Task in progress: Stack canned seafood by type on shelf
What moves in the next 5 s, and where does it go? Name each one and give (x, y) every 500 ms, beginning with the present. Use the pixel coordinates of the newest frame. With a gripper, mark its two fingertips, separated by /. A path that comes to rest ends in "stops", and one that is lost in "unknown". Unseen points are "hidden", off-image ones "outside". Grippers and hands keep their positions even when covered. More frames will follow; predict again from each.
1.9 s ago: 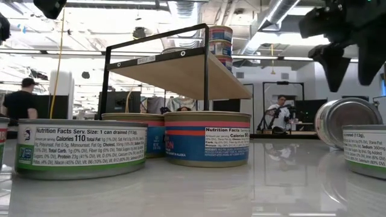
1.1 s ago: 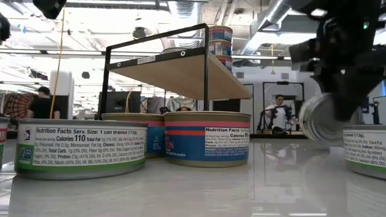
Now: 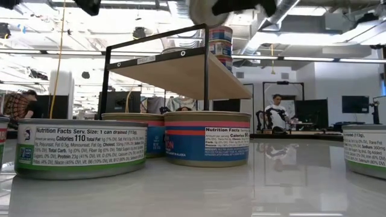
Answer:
green-labelled tuna can: (211, 8) (187, 36) (187, 40) (184, 37) (182, 39) (181, 45) stops
robot's right gripper: (213, 13)/(211, 3) (192, 45)/(188, 30) (193, 47)/(188, 29) (190, 37)/(182, 16) (181, 26)/(174, 8) (189, 22)/(184, 8) (269, 12)/(256, 26) outside/(359, 107) outside outside (346, 125)/(345, 124)

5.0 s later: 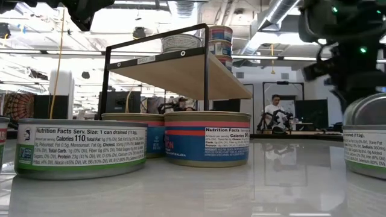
green-labelled tuna can: (376, 122) (348, 123) (315, 123) (297, 89) (242, 14) (205, 12) (188, 13) (184, 17) (182, 19) (181, 20) (180, 24)
robot's left gripper: outside outside outside (113, 2)/outside (117, 10)/outside (118, 10)/outside (118, 10)/outside (118, 8)/outside (119, 1)/outside stops
robot's right gripper: (349, 129)/(348, 128) (326, 76)/(317, 86) (320, 119)/(309, 112) (309, 112)/(302, 107) (243, 10)/(242, 0) outside (185, 21)/(184, 7) (186, 29)/(183, 12) (181, 27)/(179, 10) (184, 29)/(181, 14) (186, 27)/(184, 16)

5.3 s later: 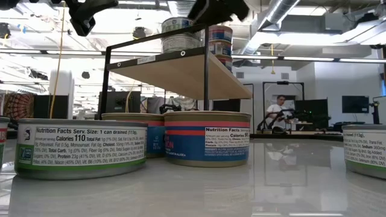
green-labelled tuna can: (373, 151) (373, 151) (373, 151) (373, 151) (373, 151) (366, 148) (356, 145) (352, 144) (351, 143) (348, 132) (347, 124)
robot's left gripper: (116, 0)/outside (113, 2)/outside outside outside outside outside outside outside outside outside outside
robot's right gripper: (190, 32)/(188, 22) (197, 22)/(193, 14) (245, 39)/(240, 44) (302, 57)/(292, 69) (376, 75)/(341, 101) outside/(361, 148) (340, 140)/(331, 133) (335, 114)/(327, 122) (341, 139)/(338, 141) (338, 146)/(338, 146) (323, 91)/(321, 94)

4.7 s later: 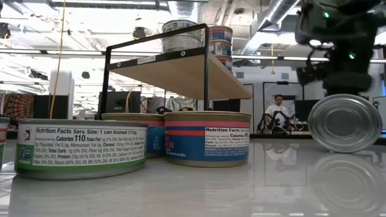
green-labelled tuna can: (345, 124) (348, 124) (346, 124) (350, 121) (328, 85) (264, 4) (222, 1) (192, 3) (183, 7) stops
robot's left gripper: outside outside outside outside outside outside outside (137, 3)/outside (143, 8)/outside (149, 5)/outside (148, 4)/outside
robot's right gripper: (332, 133)/(332, 133) (333, 64)/(326, 79) (355, 101)/(345, 101) (358, 129)/(350, 123) (353, 99)/(346, 94) (268, 4)/outside outside outside (191, 17)/(190, 5) (189, 19)/(188, 2) (190, 18)/(187, 2)

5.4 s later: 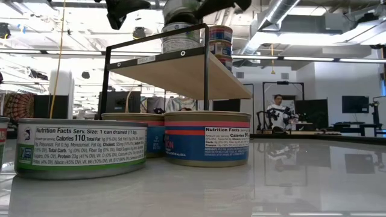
green-labelled tuna can: (183, 10) (181, 20) stops
blue and pink salmon can: (207, 139) (207, 139) (207, 139) (207, 139) (212, 137) (237, 127) (252, 121) (252, 121) (256, 124) (262, 137) (262, 137)
robot's left gripper: (148, 4)/outside (149, 9)/outside outside outside outside outside outside outside stops
robot's right gripper: (196, 17)/(192, 4) (204, 25)/(199, 11) (224, 3)/(222, 10) (226, 61)/(234, 80) (226, 120)/(242, 133) (249, 142)/(251, 143) (297, 84)/(300, 84) (271, 61)/(257, 69) (254, 110)/(243, 107) (268, 88)/(260, 90) (277, 119)/(276, 120)

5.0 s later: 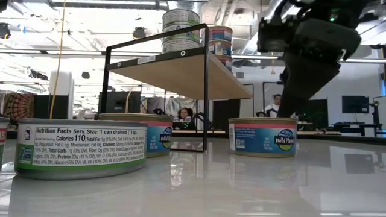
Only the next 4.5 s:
blue and pink salmon can: (262, 137) (270, 137) (268, 126) (258, 124) (257, 124) (258, 124) (264, 112) (280, 69) (266, 21) (243, 10)
robot's left gripper: outside outside outside outside outside outside outside outside outside (146, 14)/outside
robot's right gripper: (277, 119)/(276, 120) (281, 135)/(282, 135) (293, 124)/(294, 124) (288, 79)/(282, 87) (258, 102)/(261, 102) (258, 120)/(261, 116) (271, 121)/(269, 112) (292, 73)/(289, 67) (271, 16)/(270, 9) outside

